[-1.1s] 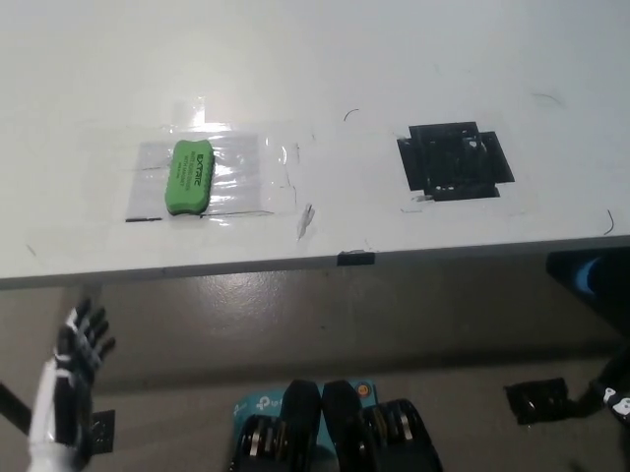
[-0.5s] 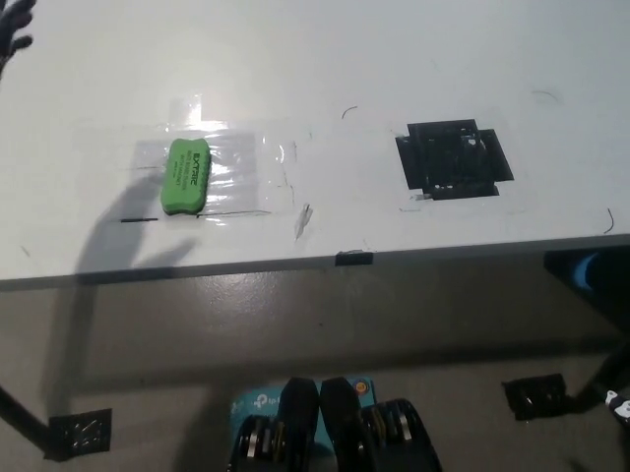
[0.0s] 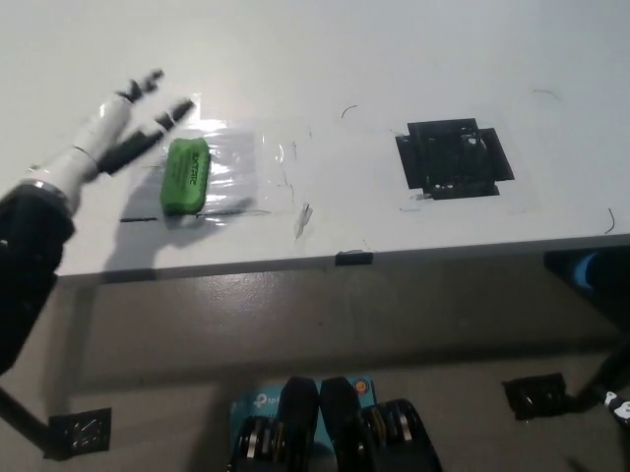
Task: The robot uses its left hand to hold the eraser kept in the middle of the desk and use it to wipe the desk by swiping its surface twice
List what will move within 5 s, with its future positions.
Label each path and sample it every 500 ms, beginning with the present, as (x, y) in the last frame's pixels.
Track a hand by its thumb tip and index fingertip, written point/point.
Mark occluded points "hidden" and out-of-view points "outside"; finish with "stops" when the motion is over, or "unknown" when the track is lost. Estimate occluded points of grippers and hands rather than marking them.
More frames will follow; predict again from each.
green eraser: (188, 177) (188, 177) (188, 177) hidden (188, 177) (189, 179) (191, 179) (196, 178) (222, 176) (303, 181) (393, 198)
left hand: (190, 103)/(160, 73) (239, 194)/(202, 145) (247, 203)/(215, 136) (268, 213)/(239, 141) (264, 223)/(229, 157) (276, 200)/(230, 150) (277, 190)/(229, 147) (284, 202)/(236, 152) (315, 203)/(263, 152) (395, 213)/(343, 159) (488, 241)/(435, 181)
right hand: (596, 388)/(628, 383) (596, 388)/(628, 382) (600, 383)/(628, 378) (604, 371)/(628, 368) (604, 368)/(628, 364) (604, 365)/(628, 361) (604, 357)/(628, 354) (604, 347)/(628, 344) (589, 333)/(628, 329) (586, 331)/(628, 326) (594, 325)/(628, 323)

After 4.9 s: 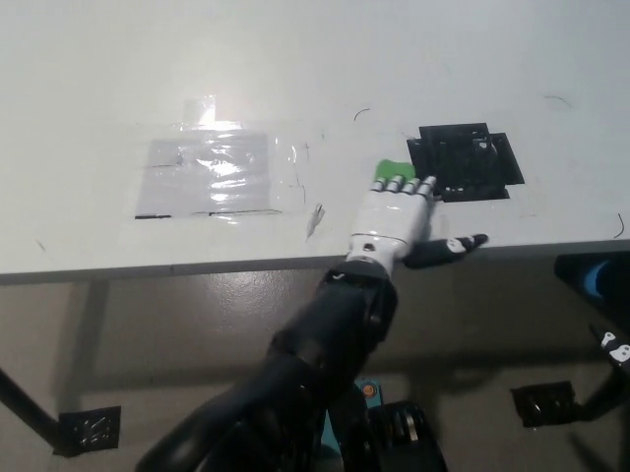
green eraser: (392, 198) (399, 200) (368, 193) (283, 179) (193, 175) (153, 179) (158, 180) (164, 182) (161, 183) (166, 183) (166, 183)
left hand: (487, 238)/(433, 179) (491, 252)/(442, 187) (455, 248)/(413, 181) (370, 214)/(326, 159) (286, 179)/(233, 142) (244, 170)/(189, 139) (239, 153)/(185, 120) (235, 133)/(183, 94) outside (170, 306)/(130, 252) (173, 356)/(152, 326)
right hand: (593, 325)/(628, 323) (600, 325)/(628, 323) (609, 325)/(628, 323) (617, 324)/(628, 324) outside outside outside outside outside outside outside

